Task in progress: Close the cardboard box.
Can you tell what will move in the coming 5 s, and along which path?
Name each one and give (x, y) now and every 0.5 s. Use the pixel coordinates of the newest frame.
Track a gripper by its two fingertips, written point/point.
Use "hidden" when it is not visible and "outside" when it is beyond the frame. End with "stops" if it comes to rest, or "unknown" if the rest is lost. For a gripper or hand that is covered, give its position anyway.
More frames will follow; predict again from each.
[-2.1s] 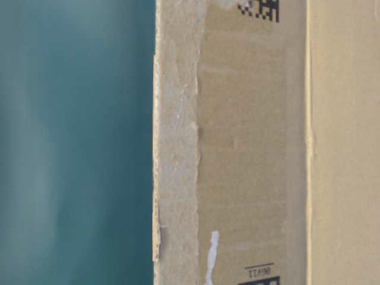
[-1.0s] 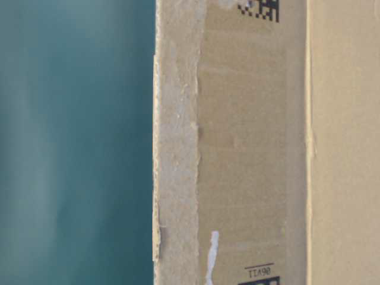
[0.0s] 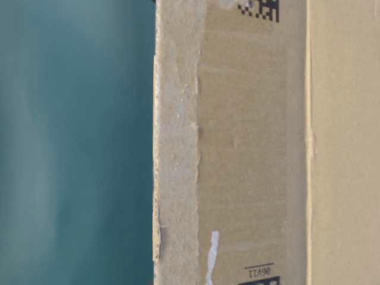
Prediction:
cardboard box: (267, 142) (267, 142) (267, 142) (267, 142) (267, 142) (267, 142) (267, 142) (266, 142) (265, 143) (285, 145) (291, 145)
left gripper: outside outside (217, 163)/(221, 166) (226, 128)/(231, 131) (228, 117)/(233, 120) (228, 118)/(233, 121) (229, 119)/(235, 122) stops
right gripper: outside outside outside outside outside outside outside outside outside (230, 49)/(240, 46) (264, 56)/(272, 51)

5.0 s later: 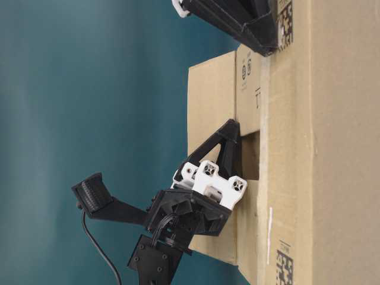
cardboard box: (291, 145) (284, 145) (284, 145) (284, 145) (278, 145) (286, 144) (305, 143) (309, 142) stops
left gripper: (231, 121)/(237, 123) (167, 122)/(174, 125) (152, 144)/(158, 147) (171, 154)/(175, 157) (159, 150)/(163, 154) (187, 157)/(193, 161) (235, 170)/(241, 175) (248, 174)/(255, 179) (249, 175)/(257, 180) (250, 175)/(257, 180) (243, 203)/(252, 209)
right gripper: (265, 56)/(274, 52) (265, 56)/(274, 52) (265, 56)/(274, 52) (265, 56)/(274, 52) (265, 56)/(274, 52) (265, 56)/(274, 52) (265, 56)/(274, 52) (261, 60)/(269, 56) (254, 65)/(263, 61) (251, 66)/(260, 62) (251, 67)/(259, 63)

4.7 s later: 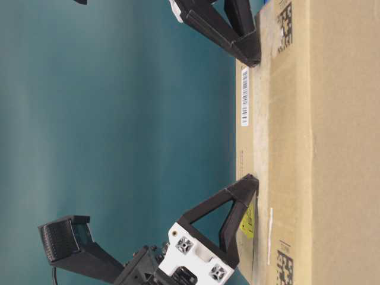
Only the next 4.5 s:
left gripper: (250, 175)/(258, 180) (238, 223)/(248, 229) (233, 262)/(244, 267) (250, 261)/(261, 266) (251, 259)/(261, 264) stops

